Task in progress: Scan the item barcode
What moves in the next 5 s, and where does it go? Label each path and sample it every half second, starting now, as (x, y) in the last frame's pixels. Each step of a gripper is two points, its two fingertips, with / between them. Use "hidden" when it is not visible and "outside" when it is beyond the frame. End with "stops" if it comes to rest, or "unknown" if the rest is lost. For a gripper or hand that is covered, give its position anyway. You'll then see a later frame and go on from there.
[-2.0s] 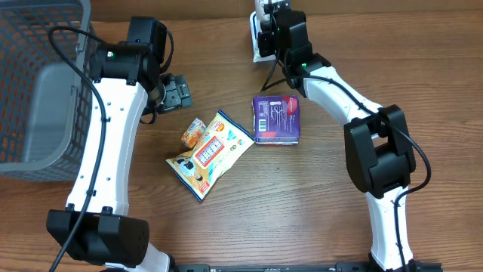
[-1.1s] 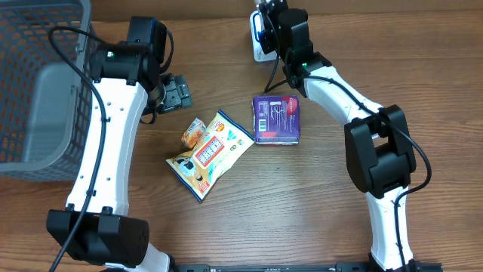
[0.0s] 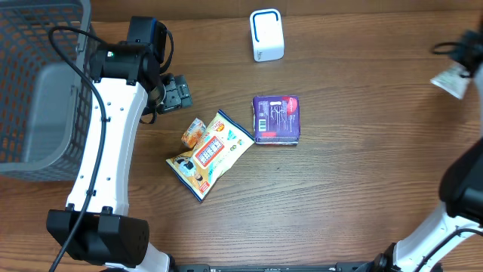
purple and pink pack: (276, 119) (276, 119) (276, 119) (276, 119) (276, 119) (276, 119) (276, 119) (282, 120) (288, 122) stops
robot's right gripper: (481, 58)/outside outside outside outside (362, 60)/(383, 79) (287, 85)/(313, 91) (290, 108)/(313, 112) (290, 104)/(312, 106) (303, 122)/(317, 125) (308, 104)/(336, 107) (305, 121)/(311, 123)

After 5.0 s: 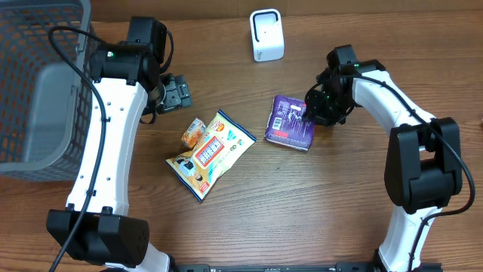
purple and pink pack: (291, 122) (320, 108) (361, 116) (354, 131) (325, 132) (307, 135) (307, 135) (307, 135) (304, 129) (295, 112) (286, 89)
robot's right gripper: (305, 121)/(311, 123) (336, 104)/(337, 104) (369, 107)/(369, 107) (357, 125)/(357, 125) (303, 127)/(314, 126) (313, 100)/(354, 101) (320, 117)/(348, 118) (312, 126)/(326, 125) (315, 131)/(321, 131) (316, 130)/(316, 130) (300, 83)/(300, 83)

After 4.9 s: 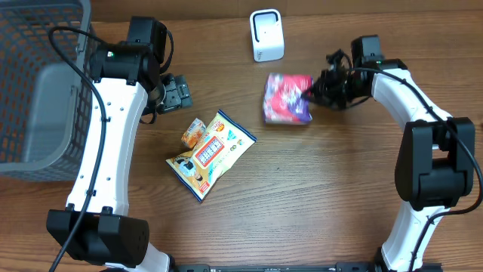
purple and pink pack: (288, 98) (279, 52) (284, 63) (304, 72) (323, 81) (323, 81) (324, 82) (306, 58) (286, 31) (269, 23) (264, 27)
robot's right gripper: (302, 96)/(302, 96) (295, 39)/(295, 39) (278, 22)/(278, 22) (300, 36)/(309, 44) (316, 63)/(343, 80) (326, 77)/(350, 100) (328, 85)/(339, 99) (329, 85)/(329, 86) (298, 32)/(298, 33) (270, 28)/(270, 28) (276, 39)/(277, 40)

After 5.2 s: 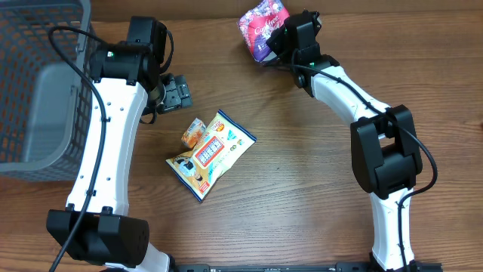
purple and pink pack: (265, 29) (314, 36) (433, 60) hidden hidden hidden hidden hidden hidden hidden hidden
robot's right gripper: (276, 37)/(276, 37) (307, 22)/(307, 23) (455, 67)/(455, 68) outside outside outside outside (385, 50)/(401, 77) (262, 104)/(282, 110) (222, 137)/(222, 137) (213, 145)/(213, 145)

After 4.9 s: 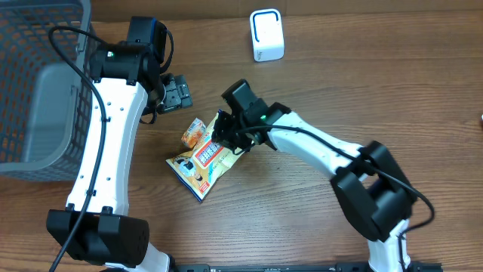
yellow snack bag: (211, 155) (211, 155) (236, 148) (240, 148) stops
robot's right gripper: (213, 143)/(213, 143) (226, 158)/(226, 158) (253, 139)/(253, 139) (257, 130)/(257, 130) (233, 164)/(233, 164) (248, 176)/(248, 176) (236, 147)/(236, 147) (243, 171)/(243, 171) (232, 161)/(233, 161) (246, 192)/(246, 192) (242, 128)/(273, 126)

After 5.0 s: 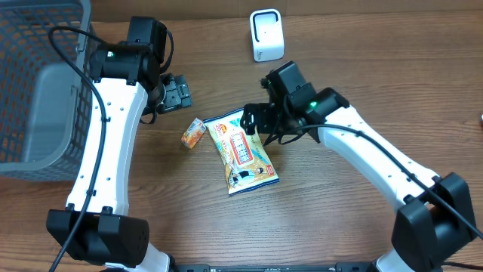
yellow snack bag: (241, 150) (241, 150) (232, 151) (229, 151) (247, 148) (261, 141) (262, 141) (269, 141) (267, 115) (266, 96) (263, 92)
robot's right gripper: (242, 128)/(273, 126) (234, 148)/(264, 145) (224, 155)/(250, 156) (239, 158)/(239, 158) (274, 147)/(280, 147) (249, 136)/(282, 139) (254, 139)/(278, 143) (273, 142)/(275, 142) (259, 121)/(260, 122) (266, 92)/(266, 92) (261, 92)/(261, 92)

